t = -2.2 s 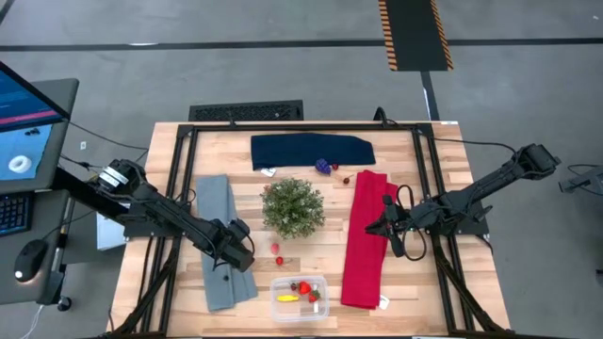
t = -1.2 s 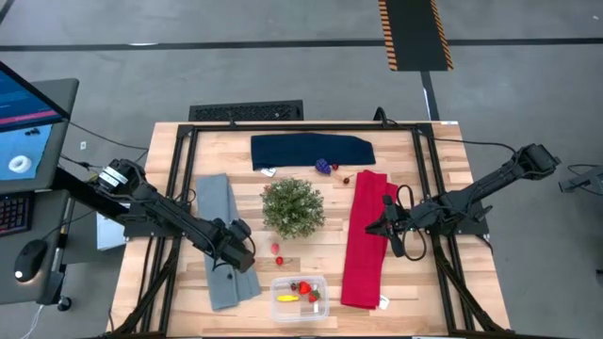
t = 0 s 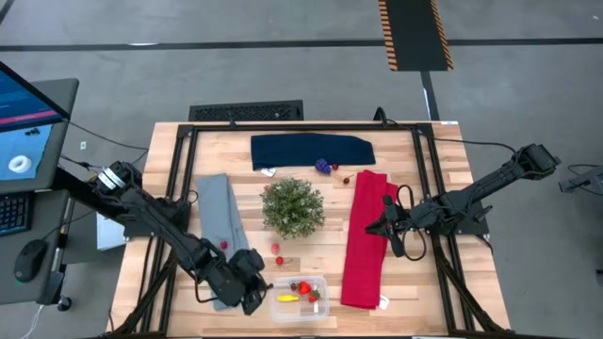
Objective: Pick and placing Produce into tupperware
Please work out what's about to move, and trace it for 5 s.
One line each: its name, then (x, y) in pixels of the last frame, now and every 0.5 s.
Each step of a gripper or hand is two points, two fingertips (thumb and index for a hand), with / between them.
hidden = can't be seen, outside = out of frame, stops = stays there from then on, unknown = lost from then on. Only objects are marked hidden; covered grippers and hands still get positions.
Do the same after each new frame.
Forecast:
small dark berry: (270, 285) (279, 294) (287, 303) stops
robot's left gripper: (268, 289)/(268, 289) (280, 308)/(280, 308) (279, 301)/(280, 305) (249, 272)/(251, 278) (219, 252)/(221, 258) (217, 228)/(219, 233) (209, 224)/(209, 229) (203, 231)/(203, 236) (213, 244)/(214, 248) (214, 255)/(215, 258) (217, 248)/(219, 257)

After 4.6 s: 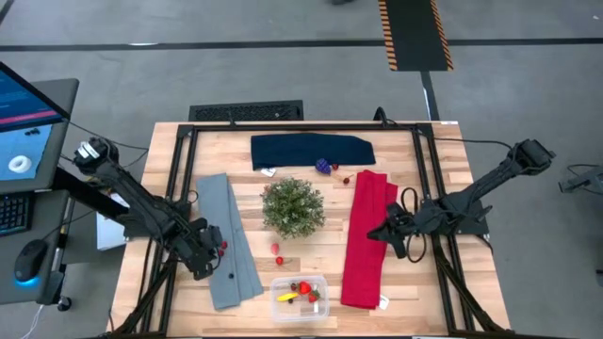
dark red cherry: (220, 253) (220, 253) (220, 253) hidden hidden hidden hidden hidden hidden (269, 277) (282, 286)
blue-gloved hand: outside outside outside outside outside outside outside outside (548, 46)/(542, 54) (504, 75)/(493, 80) outside
robot's left gripper: (215, 254)/(216, 257) (218, 247)/(220, 256) (218, 247)/(222, 253) (216, 250)/(221, 255) (217, 253)/(222, 258) (215, 250)/(220, 256) (218, 247)/(223, 252) (222, 252)/(222, 253) (247, 267)/(248, 268) (266, 273)/(266, 275) (283, 295)/(283, 297)

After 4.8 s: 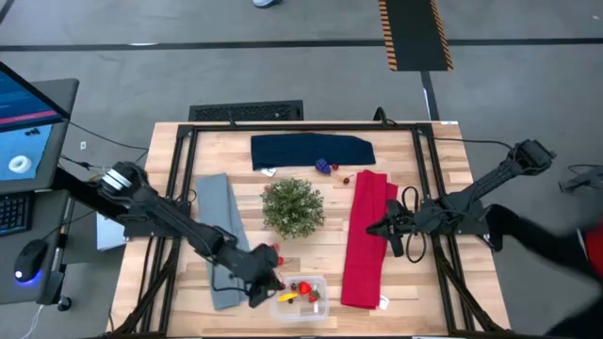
robot's left gripper: (281, 287)/(281, 288) (283, 284)/(283, 288) (281, 280)/(281, 293) (255, 257)/(256, 268) (231, 241)/(233, 252) (227, 237)/(226, 248) (220, 213)/(221, 220) (208, 225)/(210, 233) (209, 229)/(210, 237) (217, 231)/(217, 240) (219, 235)/(219, 244)

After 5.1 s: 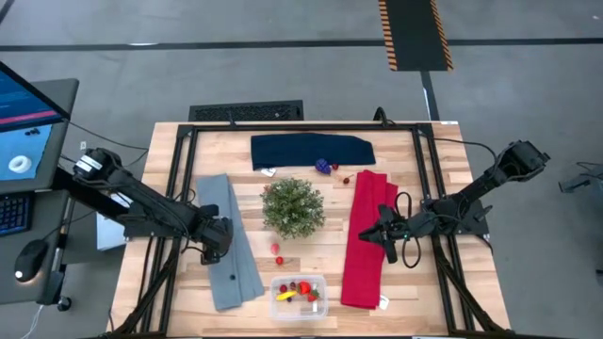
dark red cherry: hidden hidden hidden (271, 272) (278, 283) (288, 297) (295, 299) (301, 300) stops
robot's left gripper: (219, 235)/(219, 244) (221, 240)/(221, 242) (231, 246)/(231, 246) (258, 267)/(258, 267) (278, 293)/(278, 293) (281, 296)/(281, 297) (277, 298)/(276, 300) (244, 277)/(244, 278) (248, 276)/(247, 280) (243, 260)/(242, 264) (221, 235)/(220, 238)
robot's right gripper: (358, 238)/(358, 235) (358, 238)/(358, 235) (358, 238)/(358, 235) (358, 238)/(358, 235) (358, 238)/(358, 235) (358, 238)/(358, 235) (358, 238)/(358, 235) (358, 238)/(358, 235) (358, 237)/(357, 235) (351, 224)/(351, 221) (344, 202)/(344, 198)

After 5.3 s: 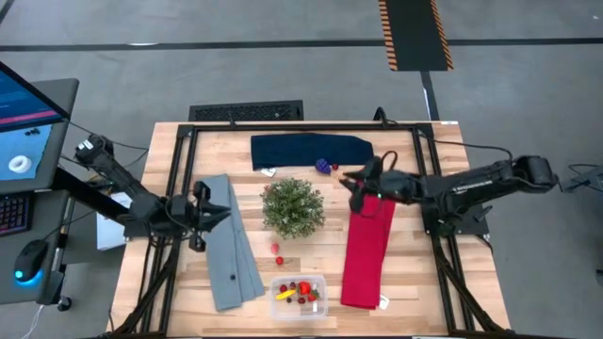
purple toy grape bunch: (323, 167) (323, 167) (321, 167) (314, 167) (311, 166) (310, 167) (310, 167) (295, 174) stops
robot's left gripper: (230, 209)/(230, 213) (233, 200)/(233, 203) (234, 192)/(234, 195) (236, 196)/(237, 199) (237, 196)/(237, 199) (237, 196)/(237, 199) (237, 196)/(237, 199) (237, 196)/(237, 199) (237, 194)/(237, 197) (235, 186)/(235, 189) (242, 203)/(242, 206)
robot's right gripper: (339, 181)/(343, 174) (336, 163)/(344, 154) (325, 167)/(333, 158) (319, 174)/(325, 164) (317, 173)/(322, 164) (316, 175)/(318, 164) (313, 173)/(315, 162) (313, 177)/(314, 170) (325, 164)/(325, 161) (326, 152)/(328, 147) (307, 131)/(311, 128)

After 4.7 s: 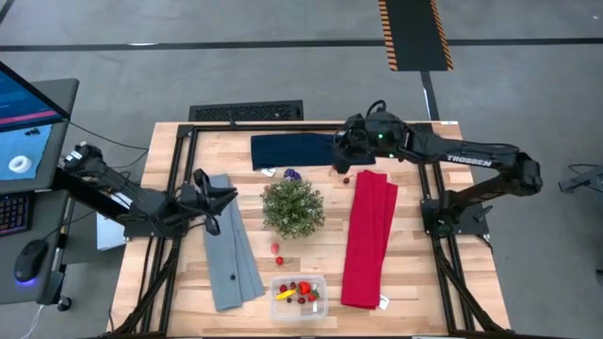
robot's left gripper: (237, 190)/(238, 193) (243, 212)/(243, 216) (243, 222)/(243, 225) (243, 224)/(243, 227) (243, 224)/(243, 227) (243, 227)/(242, 230) (243, 227)/(242, 230) (243, 227)/(242, 230) (243, 227)/(242, 231) (243, 227)/(242, 231) (243, 223)/(243, 226)
robot's right gripper: (322, 145)/(325, 141) (300, 129)/(304, 127) (290, 142)/(301, 133) (293, 164)/(300, 151) (292, 165)/(297, 150) (292, 175)/(295, 161) (292, 177)/(295, 162) (291, 180)/(295, 166) (289, 186)/(293, 172) (286, 187)/(289, 173) (291, 172)/(295, 159)

